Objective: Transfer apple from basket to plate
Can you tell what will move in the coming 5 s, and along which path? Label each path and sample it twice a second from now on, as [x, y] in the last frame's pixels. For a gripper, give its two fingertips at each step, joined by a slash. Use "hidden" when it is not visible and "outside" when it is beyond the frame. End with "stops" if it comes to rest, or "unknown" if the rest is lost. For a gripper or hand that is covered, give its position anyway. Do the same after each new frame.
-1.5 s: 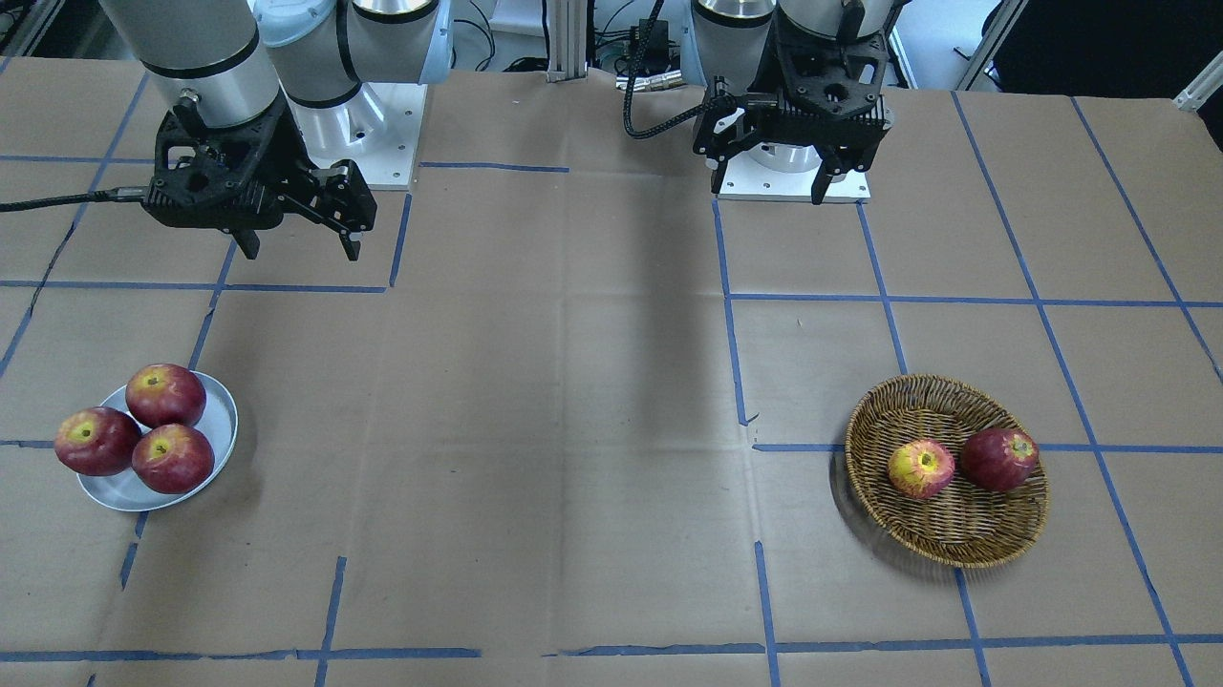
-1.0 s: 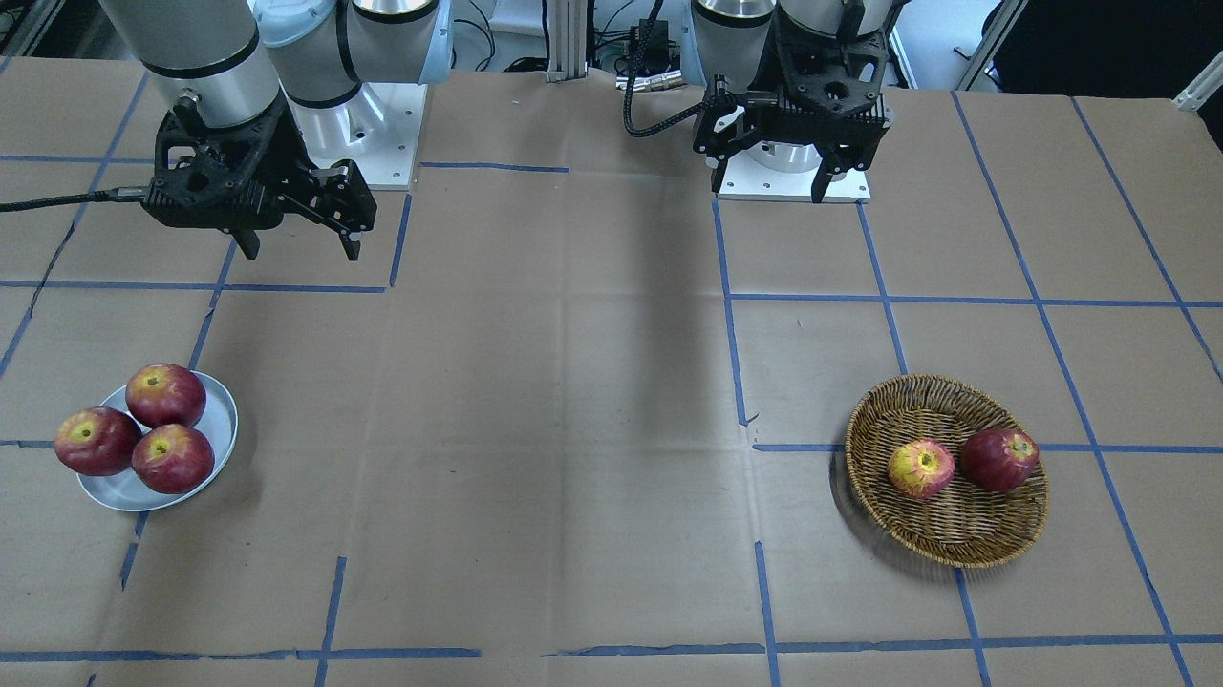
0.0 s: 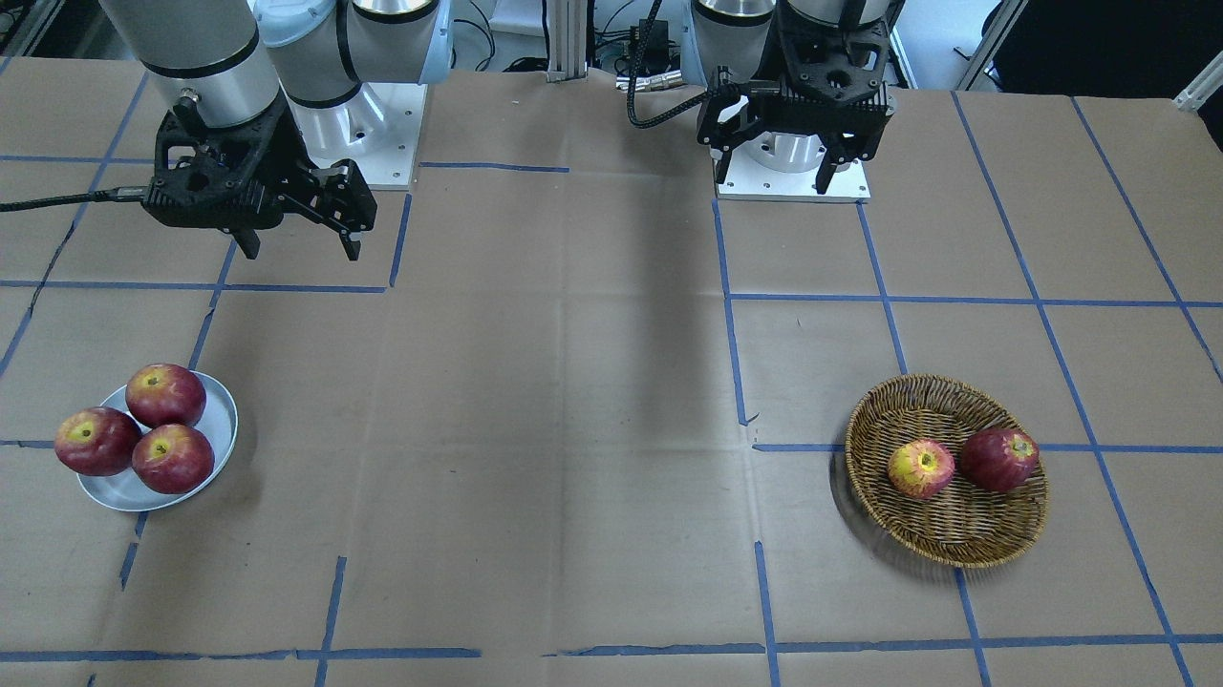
yellow-red apple: [921, 469] [921, 469] [921, 469] [921, 469] [921, 469] [921, 469] [921, 469] [921, 469] [909, 467] [862, 455] [754, 438]
robot's left gripper: [815, 193]/[725, 182] [830, 224]/[744, 213] [898, 319]/[820, 300] [922, 407]/[850, 376] [952, 449]/[884, 414] [953, 471]/[887, 434] [951, 480]/[886, 443] [942, 492]/[879, 455] [931, 491]/[886, 465] [897, 473]/[852, 454] [724, 437]/[680, 425]

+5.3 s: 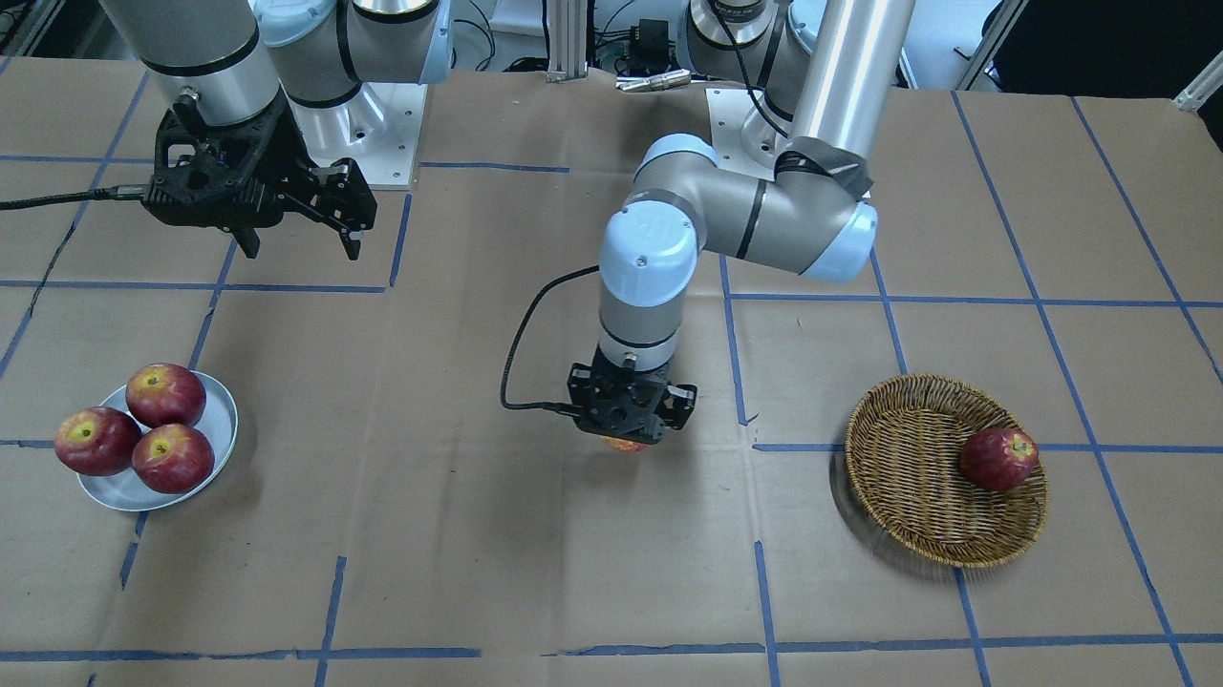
yellow-red apple: [627, 424] [582, 436] [552, 445] stops
robot's left gripper: [649, 435]/[605, 426] [568, 457]/[526, 449] [565, 455]/[524, 446] [569, 454]/[527, 446] [582, 453]/[517, 439] [617, 399]/[541, 387] [751, 285]/[662, 275] [819, 222]/[727, 211] [833, 217]/[741, 206] [850, 220]/[758, 211] [850, 222]/[758, 214]
robot's right gripper: [351, 252]/[259, 250] [351, 252]/[259, 250] [351, 252]/[259, 250] [351, 252]/[259, 250] [351, 252]/[259, 250] [352, 253]/[259, 250] [352, 253]/[259, 251] [371, 274]/[280, 273] [490, 347]/[404, 343] [574, 417]/[497, 411] [593, 439]/[522, 434]

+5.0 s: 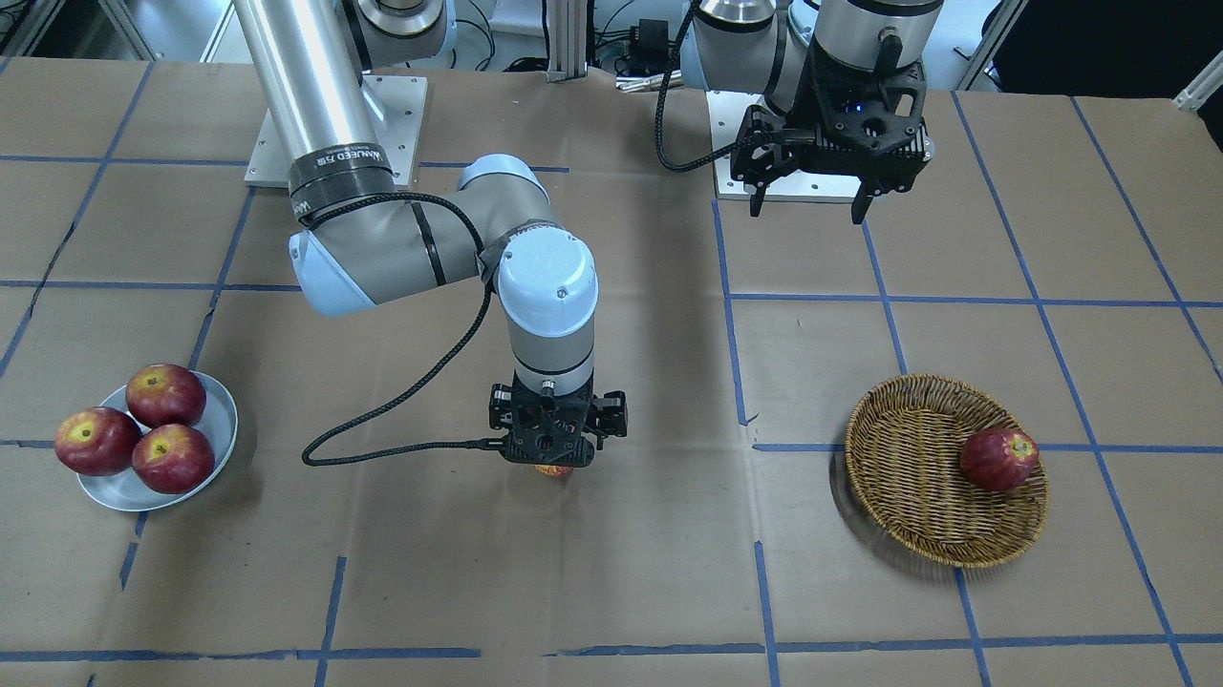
yellow-red apple: [552, 447] [550, 450] [548, 453] [514, 446] [371, 402] [251, 386] [147, 390] [85, 395] [100, 401] [114, 408] [120, 410]
robot's right gripper: [593, 439]/[522, 434] [585, 435]/[519, 431] [573, 443]/[526, 440] [553, 433]/[503, 429] [387, 379]/[334, 378] [190, 364]/[134, 366] [117, 372]/[64, 378] [132, 404]/[82, 410] [138, 407]/[84, 413] [135, 400]/[49, 410] [147, 347]/[52, 357]

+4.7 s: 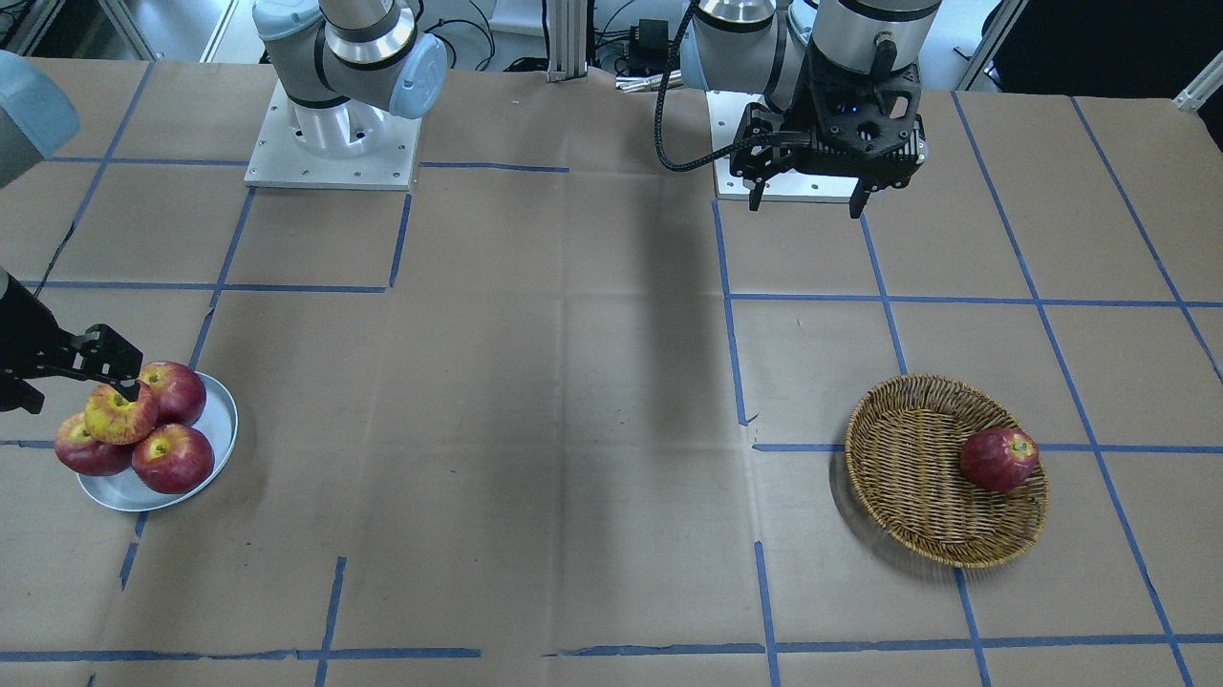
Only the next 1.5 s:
robot's right gripper: [130, 391]/[39, 401] [185, 301]/[90, 307] [310, 254]/[217, 251] [334, 249]/[241, 244]

